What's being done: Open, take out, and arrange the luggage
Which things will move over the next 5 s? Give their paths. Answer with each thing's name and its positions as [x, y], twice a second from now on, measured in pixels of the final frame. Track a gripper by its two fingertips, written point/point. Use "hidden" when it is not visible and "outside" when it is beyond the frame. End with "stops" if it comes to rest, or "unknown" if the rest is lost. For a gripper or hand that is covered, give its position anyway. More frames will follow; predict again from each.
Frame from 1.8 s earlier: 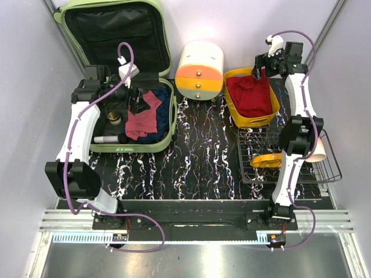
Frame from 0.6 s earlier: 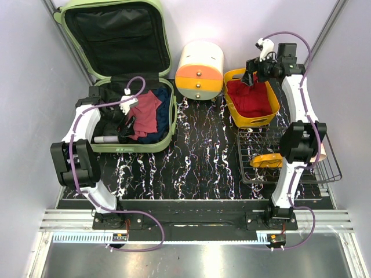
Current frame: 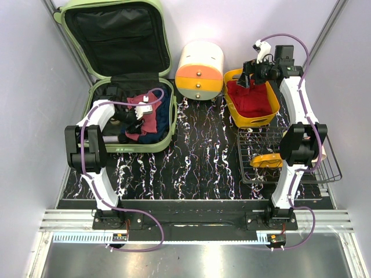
pink garment: [143, 115] [143, 110] [141, 110] [138, 104] [142, 109] [143, 110] [143, 111] [142, 110] [152, 111] [165, 113] [175, 120]
robot's left gripper: [140, 126]/[142, 133] [139, 115]/[139, 115] [132, 106]/[132, 106] [124, 104]/[124, 104] [142, 110]/[143, 110] [144, 110]/[154, 113] [144, 111]/[154, 114] [148, 111]/[148, 111] [145, 95]/[145, 96] [163, 102]/[163, 102] [177, 112]/[177, 112]
robot's right gripper: [237, 83]/[250, 78] [232, 83]/[245, 78] [227, 86]/[239, 80] [227, 88]/[239, 82] [227, 91]/[239, 84] [228, 90]/[240, 84] [228, 90]/[240, 84] [228, 90]/[240, 84] [226, 90]/[238, 83] [198, 110]/[203, 91] [184, 116]/[184, 93]

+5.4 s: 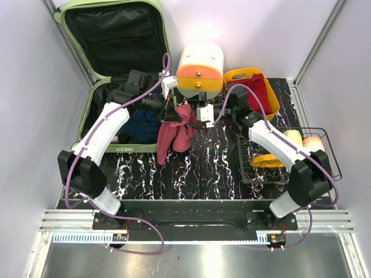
pink garment: [176, 132] [184, 138] [189, 135] [220, 100] [237, 84] [239, 84] [241, 85] [243, 84] [245, 85] stops
robot's left gripper: [182, 120]/[182, 120] [186, 127]/[186, 127] [185, 119]/[187, 127] [173, 96]/[181, 113] [170, 95]/[180, 110] [165, 94]/[176, 107] [153, 97]/[166, 108] [139, 99]/[153, 106] [135, 121]/[146, 131] [137, 129]/[142, 143] [138, 120]/[138, 121]
robot's right gripper: [185, 123]/[183, 101] [187, 131]/[186, 110] [189, 116]/[189, 116] [227, 74]/[227, 74] [256, 39]/[256, 39] [256, 44]/[256, 44] [246, 93]/[255, 80] [248, 76]/[259, 64] [241, 89]/[249, 87] [243, 90]/[252, 87] [245, 76]/[255, 74]

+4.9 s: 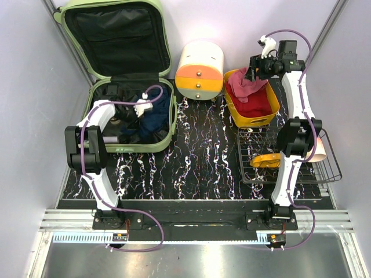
navy blue garment: [148, 115] [147, 109] [135, 104] [143, 108] [144, 108] [144, 109] [145, 109] [143, 103] [151, 102] [159, 105] [160, 106]
robot's left gripper: [138, 127]/[139, 128] [131, 108]/[132, 109] [105, 94]/[106, 94] [138, 104]/[149, 106] [115, 92]/[130, 96] [134, 104]/[145, 108] [146, 105]/[148, 106] [140, 95]/[141, 97] [145, 85]/[147, 88] [154, 89]/[155, 93] [155, 89]/[156, 93]
robot's right gripper: [245, 78]/[255, 75] [244, 76]/[254, 73] [243, 76]/[254, 73] [242, 79]/[253, 76] [242, 80]/[253, 77] [241, 81]/[255, 77] [241, 80]/[255, 75] [230, 85]/[242, 79] [180, 88]/[189, 71] [159, 94]/[165, 73] [160, 102]/[167, 83]

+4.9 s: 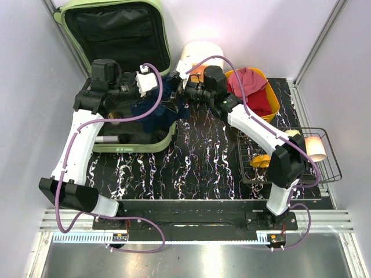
navy blue garment: [160, 105] [166, 103] [205, 84] [243, 70] [250, 76] [254, 78] [249, 83] [248, 87] [249, 90] [252, 93] [259, 95]
robot's left gripper: [155, 89]/[156, 93] [154, 86]/[157, 94] [147, 78]/[159, 100] [149, 81]/[160, 101] [148, 82]/[160, 101] [149, 83]/[160, 102] [148, 83]/[160, 102] [146, 89]/[158, 105] [143, 89]/[156, 105] [143, 91]/[156, 106] [142, 93]/[155, 108]
robot's right gripper: [160, 102]/[167, 82] [165, 90]/[165, 90] [220, 63]/[220, 63] [256, 54]/[256, 54] [273, 58]/[273, 58] [268, 62]/[268, 62] [259, 71]/[259, 71] [252, 82]/[252, 82] [240, 89]/[255, 80] [237, 81]/[249, 75] [246, 91]/[258, 87]

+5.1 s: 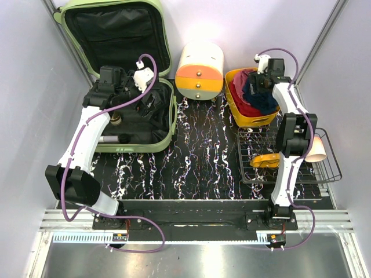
red garment: [250, 98] [274, 96] [280, 95] stops
pink garment: [246, 85] [271, 83] [276, 81] [277, 81] [278, 80] [278, 80] hidden hidden hidden [278, 80] [278, 80]
navy blue garment: [260, 96] [285, 96] [290, 94] [292, 92] [294, 89] stops
yellow plastic basket: [253, 97] [277, 95] [283, 94] stops
round white three-drawer organizer: [199, 71] [199, 71] [199, 71] [199, 71] [199, 71] [199, 71] [210, 71] [214, 71] stops
grey-green drawer: [198, 94] [198, 94] [198, 94] [198, 94] [198, 94] [198, 94] [210, 94] [214, 94] stops
robot's left gripper: [142, 93]/[155, 108] [142, 93]/[155, 107] [133, 91]/[147, 102] [119, 87]/[134, 91] [152, 76]/[164, 82] [169, 76]/[180, 83] [186, 77]/[195, 85] [174, 74]/[185, 82] [139, 65]/[154, 74] [128, 74]/[144, 79] [126, 76]/[141, 81]
robot's right gripper: [253, 91]/[265, 88] [282, 89]/[296, 85] [283, 85]/[300, 81] [262, 65]/[280, 59] [223, 74]/[237, 65] [226, 86]/[241, 79] [238, 91]/[255, 85] [235, 92]/[248, 90] [218, 96]/[227, 99] [215, 102]/[222, 106] [213, 95]/[219, 98]

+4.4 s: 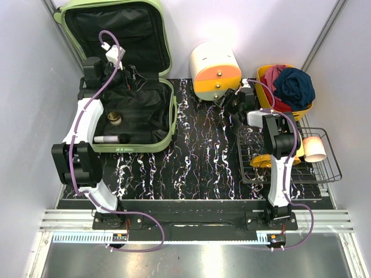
grey-green drawer: [215, 94] [215, 94] [215, 94] [217, 100] [218, 103] stops
small gold-lidded jar: [115, 118] [115, 118] [115, 118] [115, 118] [115, 118] [115, 118] [115, 118] [116, 119] [146, 107] [186, 116] [197, 127]
robot's left gripper: [131, 74]/[146, 79] [126, 76]/[141, 81] [125, 79]/[139, 83] [120, 87]/[135, 90] [114, 98]/[129, 100] [106, 111]/[123, 113] [106, 118]/[122, 121] [111, 118]/[120, 119] [135, 108]/[143, 112] [185, 107]/[190, 115] [196, 128]/[200, 136]
robot's right gripper: [215, 102]/[223, 106] [213, 96]/[219, 99] [214, 97]/[216, 98] [217, 108]/[219, 109] [215, 111]/[223, 114] [216, 110]/[229, 113] [216, 118]/[230, 116] [217, 116]/[231, 112] [217, 112]/[232, 107] [230, 104]/[246, 99] [234, 113]/[249, 107]

